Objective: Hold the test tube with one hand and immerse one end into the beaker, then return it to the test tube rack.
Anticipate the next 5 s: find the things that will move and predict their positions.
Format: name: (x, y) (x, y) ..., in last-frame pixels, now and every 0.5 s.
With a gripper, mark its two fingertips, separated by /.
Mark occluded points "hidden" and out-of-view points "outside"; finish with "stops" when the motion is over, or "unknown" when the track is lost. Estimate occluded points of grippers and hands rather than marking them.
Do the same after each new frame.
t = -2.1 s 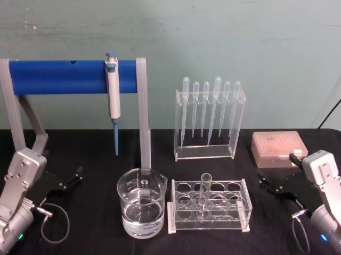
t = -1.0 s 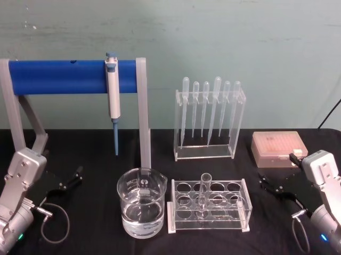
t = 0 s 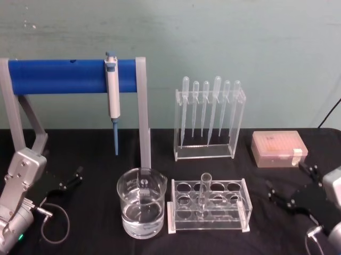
glass test tube: (204, 196) (204, 196) (204, 196) (205, 196) (206, 196) (207, 195) (208, 193) (208, 184) (209, 173) (210, 165) (211, 159)
robot's right gripper: (268, 184)/(299, 165) (239, 204)/(268, 179) (200, 210)/(228, 182) (189, 202)/(217, 175) (186, 193)/(211, 171) (194, 185)/(206, 175) (198, 180)/(205, 174) (199, 172)/(206, 166) (199, 156)/(206, 151) (200, 149)/(207, 144) (199, 143)/(206, 137)

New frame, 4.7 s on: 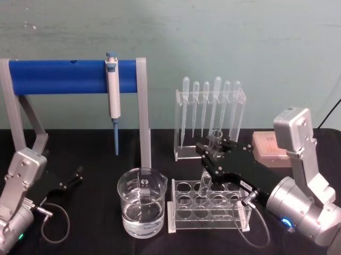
glass test tube: (210, 163) (211, 156) (211, 156) (206, 151) (198, 142) (177, 140) (153, 140) (140, 144) (138, 152) (138, 159) (138, 164)
robot's right gripper: (199, 147)/(206, 142) (200, 139)/(207, 134) (200, 139)/(207, 134) (200, 140)/(207, 134) (190, 128)/(197, 122) (156, 118)/(163, 111) (135, 122)/(141, 115) (126, 129)/(132, 123) (124, 136)/(130, 130) (125, 146)/(131, 139) (126, 151)/(131, 145)

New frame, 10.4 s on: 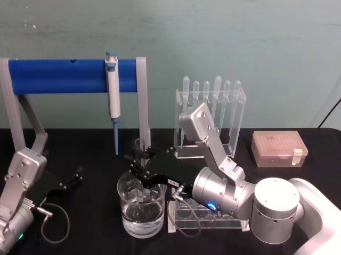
glass test tube: (140, 171) (140, 171) (140, 171) (140, 171) (140, 171) (140, 171) (140, 171) (140, 171) (140, 171) (140, 170) (140, 162)
robot's right gripper: (128, 159)/(134, 153) (128, 159)/(134, 153) (128, 159)/(134, 153) (128, 159)/(134, 153) (128, 159)/(134, 153) (128, 159)/(134, 153) (128, 159)/(134, 153) (128, 159)/(134, 153) (128, 159)/(134, 153) (128, 159)/(134, 153) (127, 151)/(133, 144)

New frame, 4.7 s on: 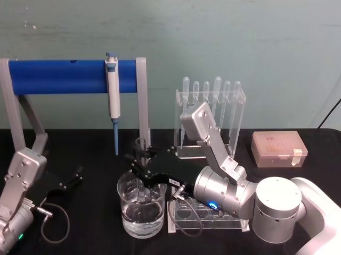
glass test tube: (141, 170) (140, 157) (143, 145) (157, 133) (180, 130) (202, 142) (204, 156) (205, 167) (205, 173) (206, 176) (206, 180)
robot's right gripper: (129, 158)/(135, 152) (126, 146)/(132, 140) (125, 127)/(132, 120) (135, 110)/(141, 104) (170, 112)/(177, 106) (194, 128)/(201, 123) (193, 144)/(199, 139) (194, 151)/(201, 146) (195, 159)/(201, 154) (196, 162)/(202, 157) (195, 167)/(202, 162)

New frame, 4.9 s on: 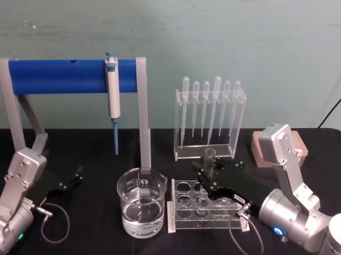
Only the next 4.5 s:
glass test tube: (206, 179) (206, 183) (207, 185) (209, 187) (209, 187) (210, 188) (211, 190) stops
robot's right gripper: (195, 166)/(202, 161) (195, 170)/(201, 165) (195, 172)/(202, 167) (190, 174)/(208, 160) (206, 165)/(235, 145) (228, 153)/(259, 135) (251, 151)/(283, 136) (264, 169)/(297, 157) (271, 179)/(305, 168) (265, 189)/(296, 177)

